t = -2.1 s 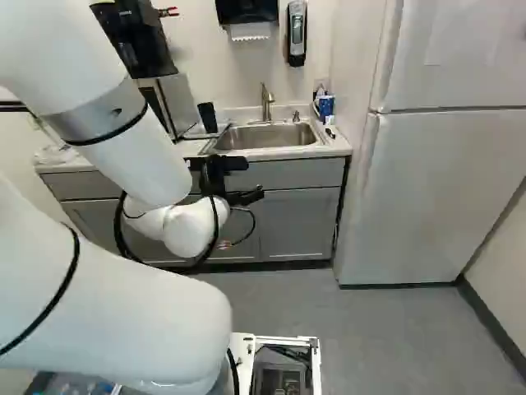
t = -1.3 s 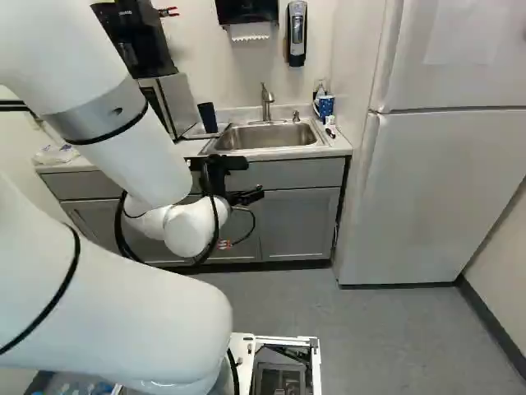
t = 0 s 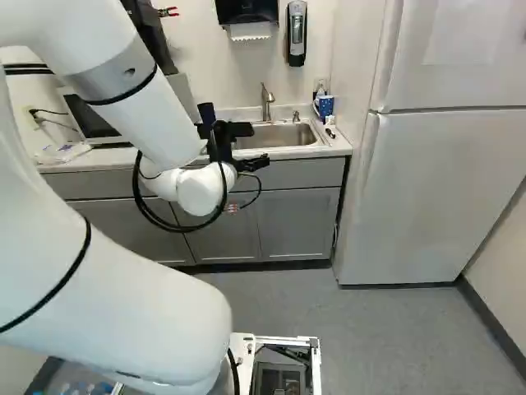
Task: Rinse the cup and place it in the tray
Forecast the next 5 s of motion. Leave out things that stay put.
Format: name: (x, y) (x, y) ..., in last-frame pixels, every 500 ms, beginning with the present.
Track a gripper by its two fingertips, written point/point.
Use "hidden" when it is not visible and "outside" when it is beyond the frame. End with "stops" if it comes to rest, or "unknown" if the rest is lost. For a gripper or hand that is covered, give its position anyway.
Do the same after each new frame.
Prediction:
black robot gripper: (219, 159)/(267, 159) (219, 146)/(268, 146) (219, 136)/(268, 136) (219, 128)/(268, 128) (219, 118)/(269, 118) (218, 110)/(268, 110) (217, 101)/(268, 101) (216, 92)/(267, 92) (216, 83)/(267, 83) (215, 78)/(266, 78) (215, 77)/(266, 77)

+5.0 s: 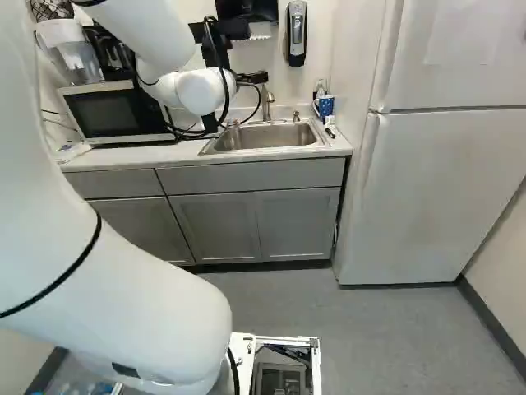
dark blue cup: (208, 118) (200, 119) (192, 121) (191, 123) (200, 125) (210, 126) stops
metal faucet handle: (264, 88) (259, 88) (254, 87) (255, 88) (266, 90) (279, 92) stops
black robot gripper: (215, 77)/(266, 77) (215, 77)/(266, 77) (215, 77)/(266, 77) (215, 77)/(266, 77) (215, 77)/(266, 77) (215, 77)/(266, 77) (215, 77)/(266, 77) (215, 77)/(266, 77) (217, 77)/(267, 77) (222, 77)/(269, 77) (227, 77)/(271, 77)

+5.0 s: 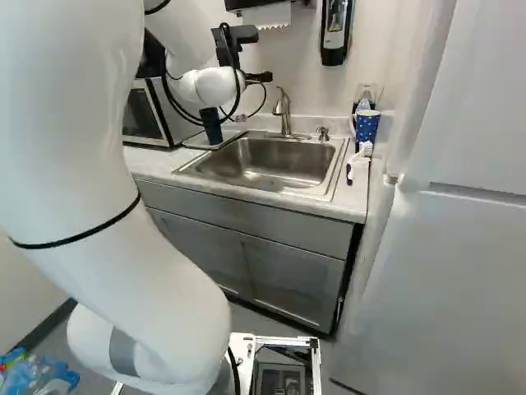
black robot gripper: (227, 77)/(271, 77) (234, 84)/(274, 84) (240, 90)/(278, 91) (246, 90)/(282, 91) (247, 85)/(283, 85) (247, 83)/(284, 83) (247, 82)/(285, 82) (247, 82)/(285, 82) (249, 86)/(290, 87) (252, 93)/(296, 94) (250, 108)/(298, 111)

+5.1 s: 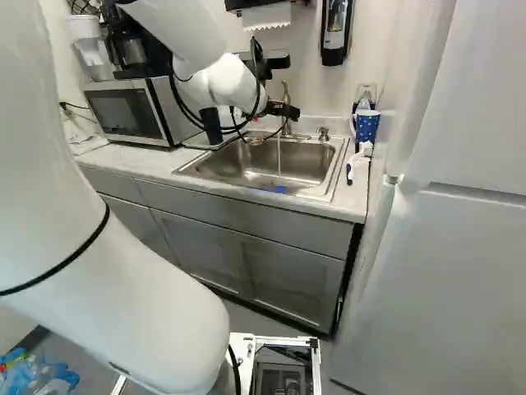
black robot gripper: (249, 112)/(298, 114) (245, 124)/(298, 128) (244, 125)/(296, 128) (236, 126)/(289, 129) (225, 125)/(277, 129) (214, 123)/(264, 126) (204, 121)/(252, 123) (200, 118)/(244, 120) (195, 116)/(237, 117) stops

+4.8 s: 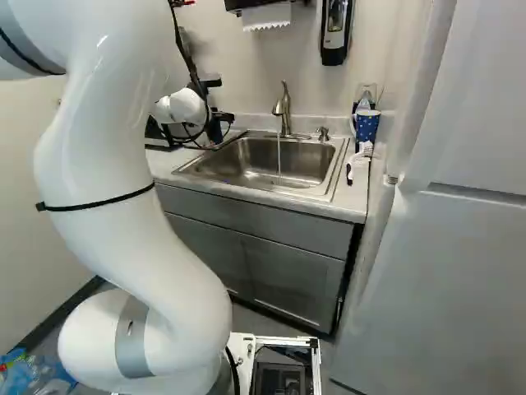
dark blue cup: (211, 127) (211, 127) (211, 127) (211, 127) (211, 127) (211, 126) (212, 121) (218, 117) (225, 117) (234, 121) (244, 130)
black robot gripper: (195, 117)/(233, 118) (196, 118)/(233, 119) (197, 121)/(233, 122) (198, 124)/(232, 125) (199, 123)/(229, 123) (201, 123)/(223, 123) (202, 118)/(224, 118) (208, 114)/(230, 114) (216, 114)/(237, 114) (224, 118)/(246, 118) (234, 127)/(255, 127)

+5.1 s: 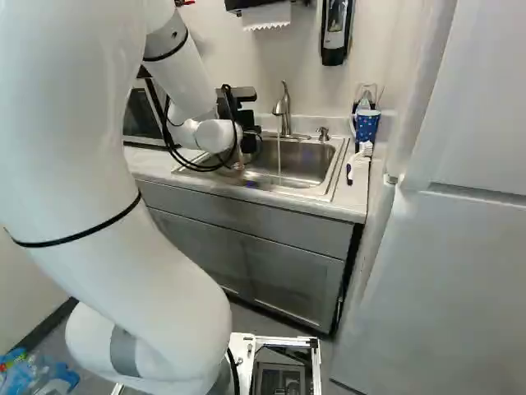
dark blue cup: (246, 132) (252, 137) (260, 139) (271, 142) (280, 143) stops
black robot gripper: (236, 129)/(257, 129) (242, 134)/(263, 134) (250, 137)/(271, 137) (261, 139)/(283, 139) (270, 140)/(292, 141) stops

